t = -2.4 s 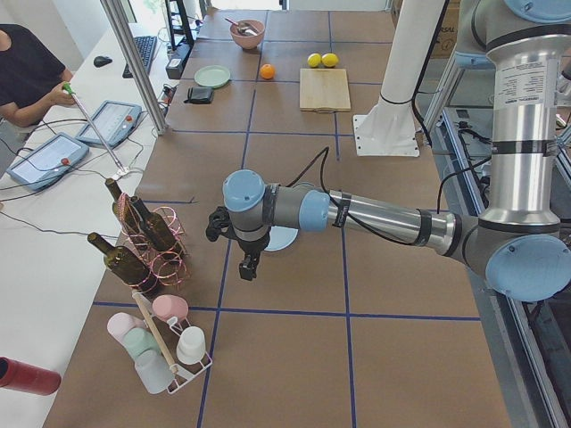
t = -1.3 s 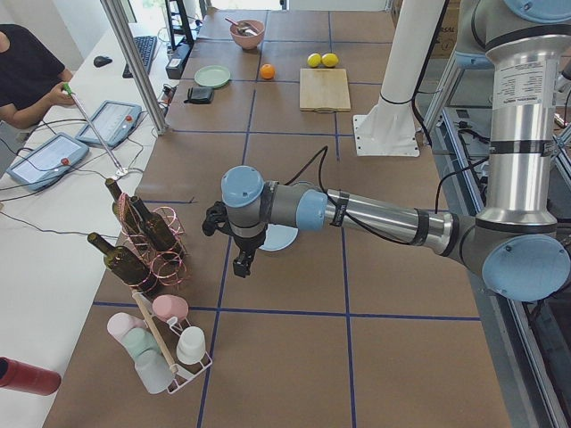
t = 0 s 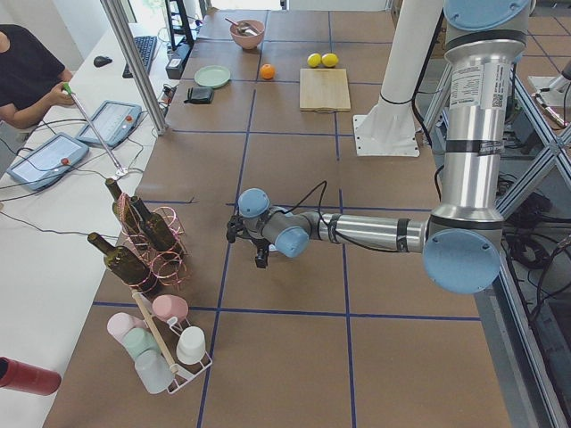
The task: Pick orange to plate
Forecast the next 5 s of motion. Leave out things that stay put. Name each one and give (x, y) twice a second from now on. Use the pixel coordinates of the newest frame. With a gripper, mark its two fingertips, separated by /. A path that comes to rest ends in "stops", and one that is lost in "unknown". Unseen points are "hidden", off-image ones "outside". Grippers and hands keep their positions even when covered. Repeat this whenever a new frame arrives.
light blue plate: (275, 235) (275, 235) (275, 235) (274, 234) (275, 217) (276, 183) (277, 149) (278, 134) (279, 131) stops
left gripper: (258, 266)/(265, 267) (260, 264)/(267, 265) (261, 262)/(268, 263) (262, 259)/(269, 260) (263, 239)/(268, 239) (265, 201)/(270, 202) (266, 164)/(271, 165) (268, 148)/(272, 149) (269, 144)/(274, 145) stops
right gripper: outside outside outside outside outside outside (283, 11)/(283, 8) (282, 16)/(282, 13) (282, 24)/(282, 20) (281, 32)/(281, 29) (274, 50)/(274, 46)

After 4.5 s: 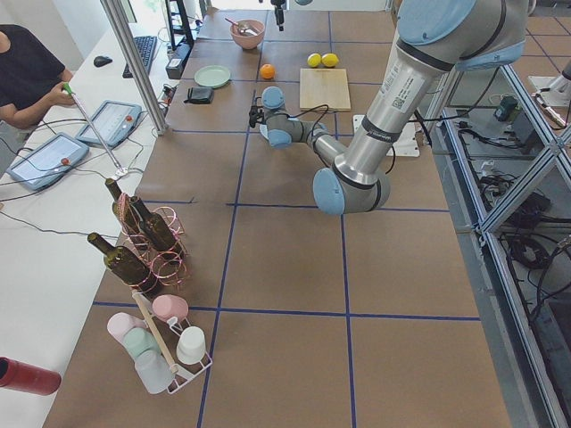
orange: (267, 71) (267, 71) (267, 71) (267, 71) (267, 71) (266, 72) (263, 71) (269, 87) (275, 104) (280, 116) (281, 121)
reacher stick with green handle: (95, 130) (95, 130) (96, 130) (98, 129) (102, 126) (108, 123) stops
left gripper: (270, 141)/(275, 142) (270, 141)/(275, 142) (270, 141)/(275, 142) (270, 141)/(275, 142) (270, 141)/(275, 142) (269, 142)/(275, 143) (260, 156)/(266, 158) (256, 172)/(261, 174) (251, 187)/(256, 189) (249, 196)/(253, 199) (249, 196)/(253, 199)
right gripper: (281, 31)/(281, 28) (275, 49)/(275, 45) (268, 66)/(268, 62) (268, 71)/(268, 66) (268, 74)/(268, 69) (267, 74)/(267, 69) (264, 74)/(264, 69) (269, 90)/(270, 84) (274, 106)/(277, 101) (278, 118)/(282, 113) (279, 121)/(283, 115)

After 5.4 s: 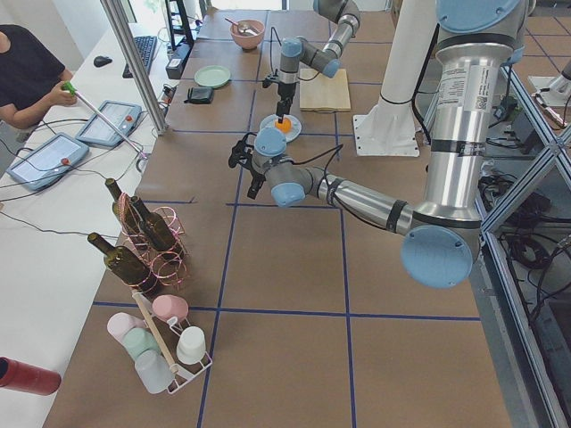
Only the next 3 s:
left gripper: (249, 196)/(253, 199) (246, 204)/(251, 207) (235, 227)/(241, 230) (220, 257)/(227, 260) (222, 274)/(229, 278) (228, 289)/(235, 292) (233, 303)/(241, 307)
right gripper: (280, 123)/(284, 118) (282, 82)/(284, 77) (283, 51)/(284, 46) (283, 23)/(284, 19) outside outside outside

